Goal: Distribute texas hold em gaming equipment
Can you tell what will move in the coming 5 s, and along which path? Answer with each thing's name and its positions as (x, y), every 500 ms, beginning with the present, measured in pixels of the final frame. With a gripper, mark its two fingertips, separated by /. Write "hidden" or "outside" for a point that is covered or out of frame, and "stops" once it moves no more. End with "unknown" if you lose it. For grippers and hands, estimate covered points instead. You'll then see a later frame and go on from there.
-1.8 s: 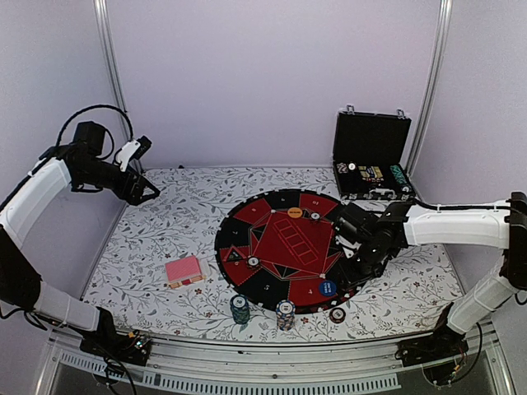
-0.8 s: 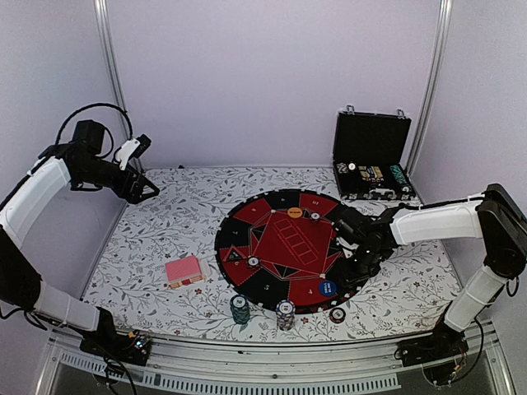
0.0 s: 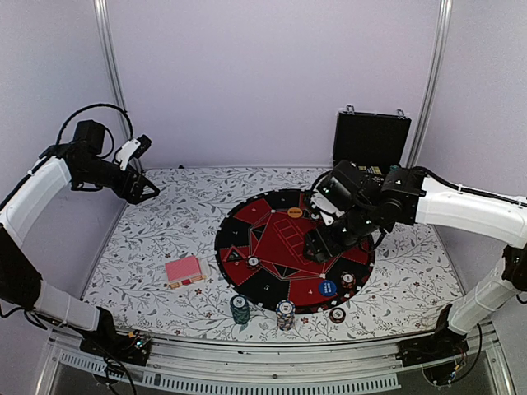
blue and white chip stack: (285, 309) (285, 309) (285, 309) (285, 309) (285, 309) (285, 307) (290, 288) (311, 228) (332, 206) (333, 216) (333, 216)
robot's right gripper: (304, 255)/(329, 243) (279, 307)/(302, 286) (274, 317)/(295, 295) (275, 317)/(290, 300) (275, 320)/(289, 302) (278, 315)/(287, 304) (281, 300)/(291, 289) (305, 230)/(317, 225) (327, 206)/(338, 204) (329, 214)/(340, 212) (327, 215)/(340, 213)

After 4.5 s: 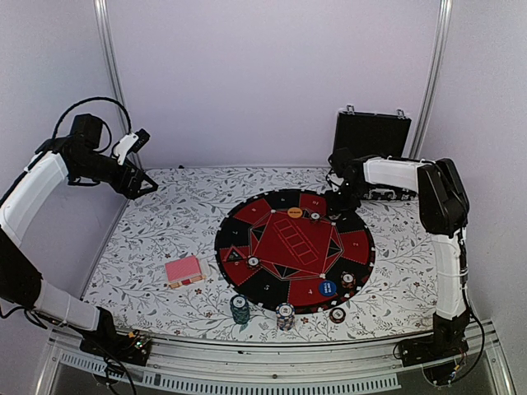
blue and white chip stack: (285, 312) (285, 312) (285, 312) (285, 312) (285, 312) (285, 312) hidden hidden (285, 310) (276, 273) (262, 248)
robot's right gripper: (329, 213)/(340, 211) (328, 215)/(340, 213) (329, 209)/(343, 207) (299, 221)/(320, 212) (276, 300)/(297, 279) (278, 318)/(296, 296) (279, 323)/(294, 302) (281, 320)/(290, 307) (281, 316)/(290, 305) (272, 280)/(283, 270) (252, 234)/(263, 226)

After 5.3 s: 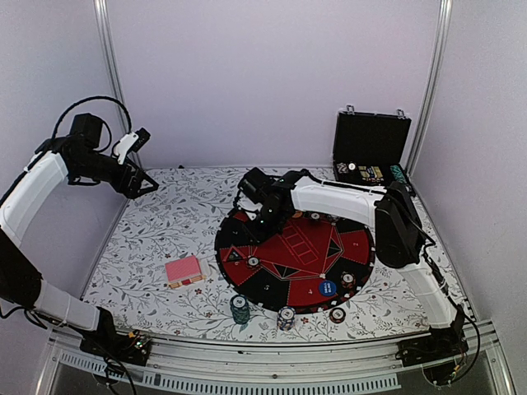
blue and white chip stack: (286, 316) (286, 316) (286, 316) (286, 316) (286, 316) hidden hidden hidden hidden (289, 303) (308, 293)
robot's right gripper: (251, 242)/(261, 234) (248, 249)/(258, 242) (242, 247)/(257, 237) (248, 227)/(267, 215) (275, 303)/(297, 279) (279, 327)/(298, 301) (278, 328)/(294, 305) (279, 328)/(290, 310) (279, 323)/(288, 311) (283, 307)/(292, 296) (302, 299)/(312, 289)

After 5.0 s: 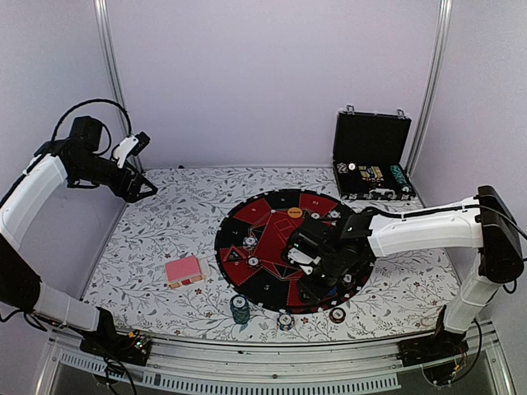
green poker chip: (239, 306) (239, 306) (239, 306) (239, 306) (239, 306) (239, 306) (239, 306) (239, 306) (230, 312) (208, 333) (181, 351)
green poker chip: (239, 305) (239, 305) (239, 305) (239, 305) (239, 305) (239, 305) (239, 305) (239, 305) (232, 311) (220, 326) (212, 337)
green poker chip: (239, 307) (239, 307) (239, 307) (239, 307) (239, 307) (239, 307) (239, 307) (239, 307) (234, 310) (225, 320) (220, 328)
green poker chip: (239, 304) (239, 304) (239, 304) (239, 304) hidden hidden hidden hidden (262, 319) (269, 329) (265, 329)
green poker chip: (239, 304) (239, 304) (239, 304) (239, 304) hidden hidden hidden hidden (273, 310) (279, 307) (281, 307)
green poker chip: (239, 303) (239, 303) (239, 303) (239, 303) hidden hidden hidden hidden hidden hidden (263, 311)
robot's right gripper: (302, 298)/(312, 289) (305, 301)/(315, 292) (302, 301)/(317, 289) (271, 268)/(293, 252) (228, 297)/(247, 272) (229, 310)/(243, 286) (229, 308)/(242, 287) (234, 299)/(245, 284) (235, 309)/(248, 289) (244, 315)/(257, 296) (239, 315)/(253, 291)

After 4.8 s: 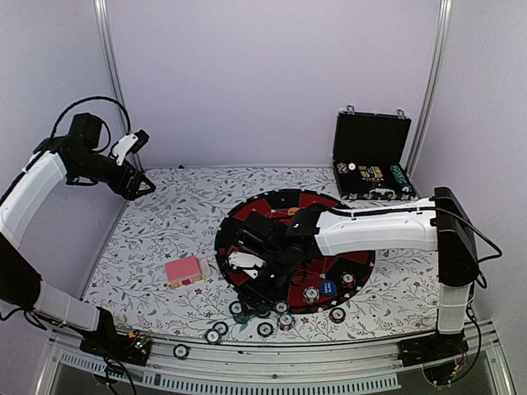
green chip stack: (240, 311) hidden hidden (240, 290) (239, 278) (238, 273) (237, 274) (237, 274) hidden hidden hidden
green chip stack: (240, 315) hidden hidden (240, 315) (240, 315) (240, 315) (240, 315) (240, 315) hidden (235, 321) (233, 327)
robot's right gripper: (244, 314)/(259, 291) (233, 320)/(244, 300) (237, 318)/(243, 306) (237, 306)/(243, 294) (233, 275)/(240, 265) (237, 281)/(244, 272) (235, 282)/(245, 270) (233, 269)/(248, 253) (232, 318)/(242, 297) (236, 324)/(244, 305) (236, 322)/(243, 304)

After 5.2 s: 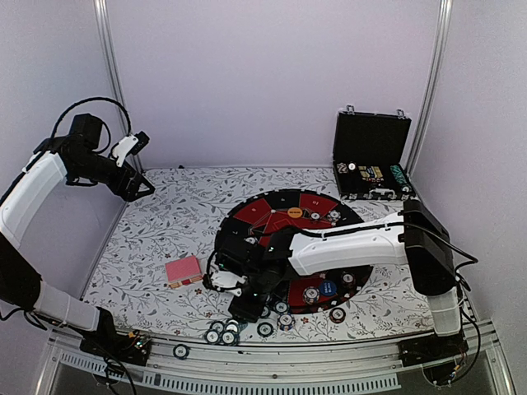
green poker chip: hidden hidden hidden hidden (252, 289) (252, 289) (252, 289) hidden (257, 288) (272, 275) (272, 275)
robot's right gripper: (237, 320)/(244, 302) (239, 313)/(249, 292) (241, 307)/(254, 284) (243, 304)/(253, 287) (251, 287)/(261, 274) (257, 283)/(272, 265) (251, 294)/(269, 271) (251, 290)/(269, 269) (256, 279)/(272, 264) (273, 269)/(292, 253) (270, 280)/(289, 262)

